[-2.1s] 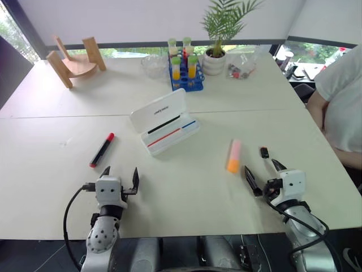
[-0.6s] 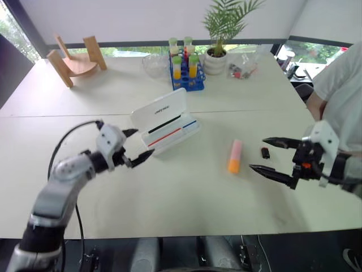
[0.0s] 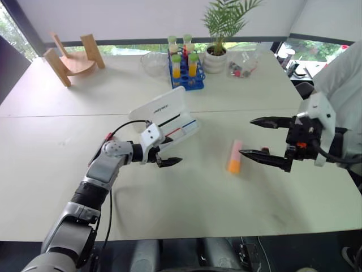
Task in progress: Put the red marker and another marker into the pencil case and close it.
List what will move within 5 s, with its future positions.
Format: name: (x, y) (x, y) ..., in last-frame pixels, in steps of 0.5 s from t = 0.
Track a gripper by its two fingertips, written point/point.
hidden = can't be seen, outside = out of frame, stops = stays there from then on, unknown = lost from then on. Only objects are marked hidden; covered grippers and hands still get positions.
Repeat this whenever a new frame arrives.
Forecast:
white translucent pencil case: (165, 122) (168, 128) (173, 144) (174, 146) (174, 143) (174, 143) (175, 143) (178, 144) (174, 143) stops
black marker with red cap: (102, 150) (102, 150) (102, 150) (102, 150) (102, 150) (103, 150) (112, 146) (142, 125) (173, 145) stops
left gripper: (173, 140)/(183, 159) (174, 148)/(179, 158) (169, 168)/(170, 171) (170, 164)/(172, 182) (148, 139)/(156, 163) (93, 125)/(111, 137) (111, 140)/(120, 144) (147, 119)/(150, 126) (177, 138)/(176, 149) (170, 130)/(168, 156) (129, 123)/(133, 152)
right gripper: (249, 122)/(238, 151) (249, 115)/(236, 144) (247, 110)/(233, 139) (244, 111)/(232, 140) (239, 110)/(228, 139) (236, 107)/(226, 137) (243, 110)/(236, 141) (247, 107)/(238, 138) (259, 112)/(244, 142) (258, 121)/(241, 146) (244, 137)/(224, 147)

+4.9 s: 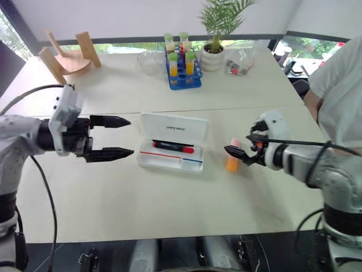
pink and orange highlighter: (234, 156) (233, 148) (231, 141) (165, 159) (156, 158) (160, 160) stops
small black eraser: hidden hidden hidden hidden (262, 149) (263, 149) (263, 150) (253, 148) (217, 144) (197, 155) (193, 160)
left gripper: (131, 123)/(135, 151) (122, 126)/(128, 154) (113, 128)/(122, 157) (103, 131)/(113, 158) (101, 132)/(113, 160) (108, 131)/(119, 159) (121, 131)/(131, 159) (124, 128)/(134, 156) (124, 128)/(134, 154) (123, 120)/(130, 141) (120, 110)/(124, 122)
right gripper: (245, 137)/(224, 147) (240, 137)/(225, 147) (234, 138)/(226, 147) (168, 152)/(163, 165) (156, 152)/(153, 163) (198, 136)/(190, 156) (262, 128)/(245, 138) (256, 145)/(245, 148) (213, 143)/(211, 147) (199, 143)/(196, 153) (204, 131)/(199, 149)

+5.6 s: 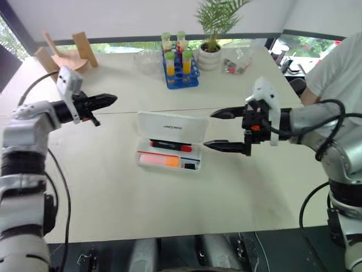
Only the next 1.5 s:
white translucent pencil case: (170, 142) (167, 147) (168, 154) (168, 154)
left gripper: (117, 97)/(117, 99) (154, 114)/(154, 116) (161, 150)/(161, 152) (145, 146)/(145, 148)
right gripper: (210, 116)/(203, 143) (222, 115)/(211, 141) (223, 117)/(212, 143) (223, 124)/(213, 150)

